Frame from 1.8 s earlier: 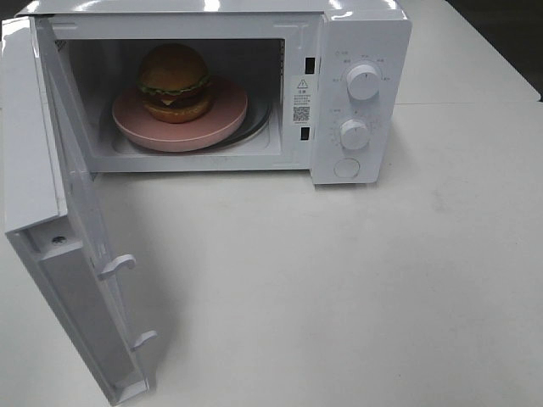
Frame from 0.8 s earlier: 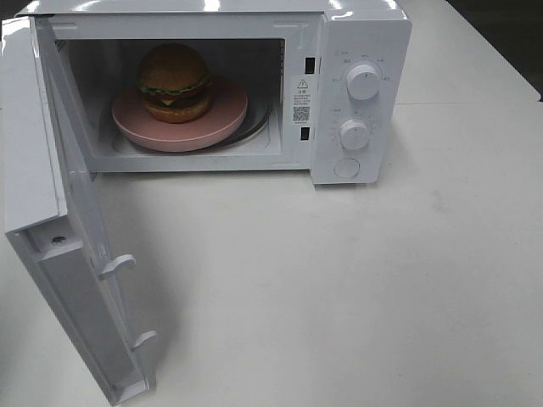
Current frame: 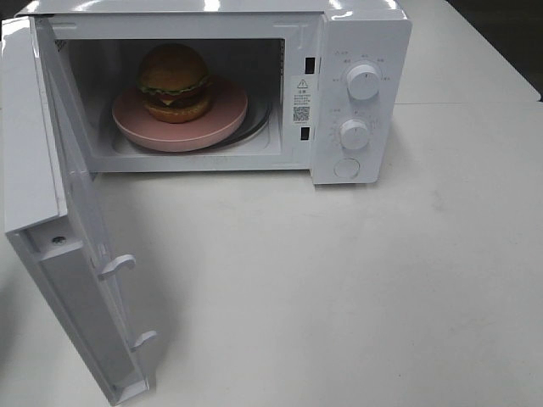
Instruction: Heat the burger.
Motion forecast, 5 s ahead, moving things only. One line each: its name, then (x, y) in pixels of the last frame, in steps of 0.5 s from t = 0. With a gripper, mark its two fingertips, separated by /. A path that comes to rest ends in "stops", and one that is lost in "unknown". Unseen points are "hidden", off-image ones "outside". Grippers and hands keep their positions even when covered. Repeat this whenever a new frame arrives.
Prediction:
white microwave door: (68, 195) (68, 195) (97, 185) (158, 143) (169, 122) (177, 108) (179, 104) stops
left gripper: outside outside (46, 142)/(50, 150) (98, 108)/(103, 114) (161, 92)/(168, 96) (216, 80)/(225, 83) (256, 75)/(267, 80) (276, 80)/(287, 85) (273, 105)/(281, 111) (272, 205)/(269, 214) (198, 219)/(191, 231)

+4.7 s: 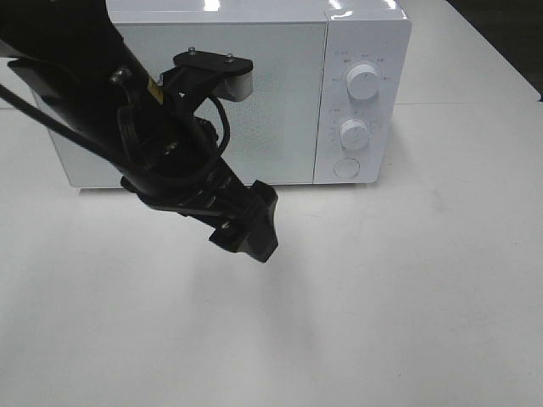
left gripper: (271, 244)/(265, 255) (149, 203)/(142, 215) (51, 170)/(43, 182) outside outside outside outside outside outside outside outside

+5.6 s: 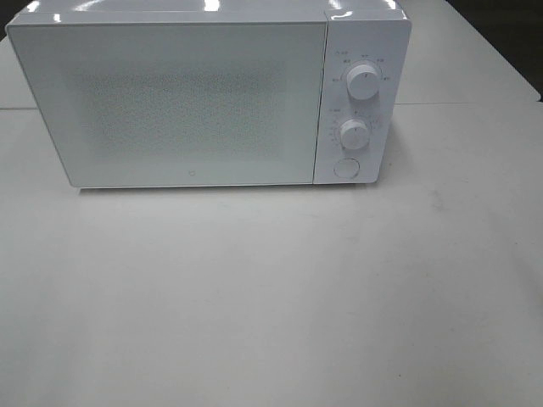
right gripper: outside outside (498, 103)/(541, 98) (482, 132)/(539, 131) (430, 152)/(512, 156) (379, 143)/(458, 148) (335, 140)/(412, 142) (316, 138)/(390, 139) (319, 130)/(388, 131) (320, 129)/(387, 130) (324, 130)/(383, 131)

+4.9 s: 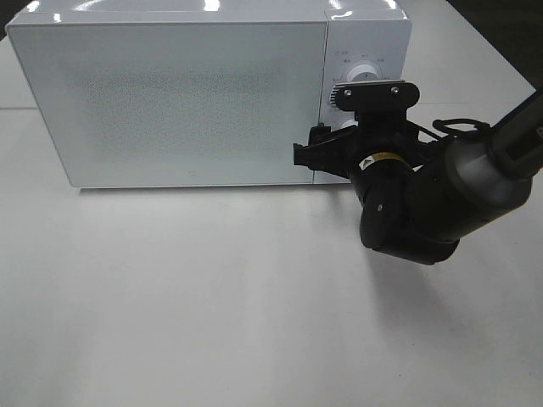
right gripper: (321, 130)/(387, 131) (339, 130)/(370, 131) (340, 128)/(369, 135) (346, 125)/(363, 139) (352, 122)/(356, 144) (357, 119)/(351, 149) (354, 114)/(352, 157) (347, 115)/(354, 157) (327, 132)/(360, 125) (345, 161)/(374, 133) (374, 193)/(392, 151)

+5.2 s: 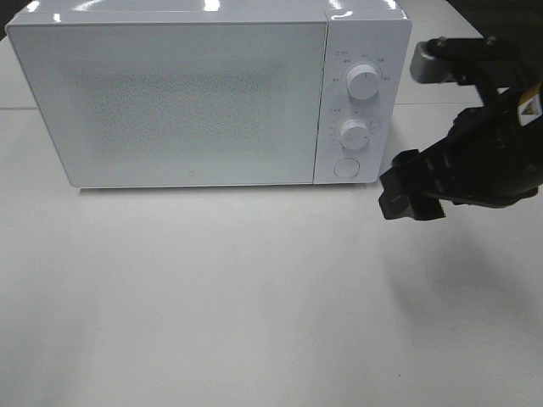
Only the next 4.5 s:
right gripper: (385, 205)/(399, 159) (481, 206)/(489, 167) (538, 207)/(541, 171) outside outside outside outside outside (513, 105)/(541, 98) (467, 128)/(530, 121)

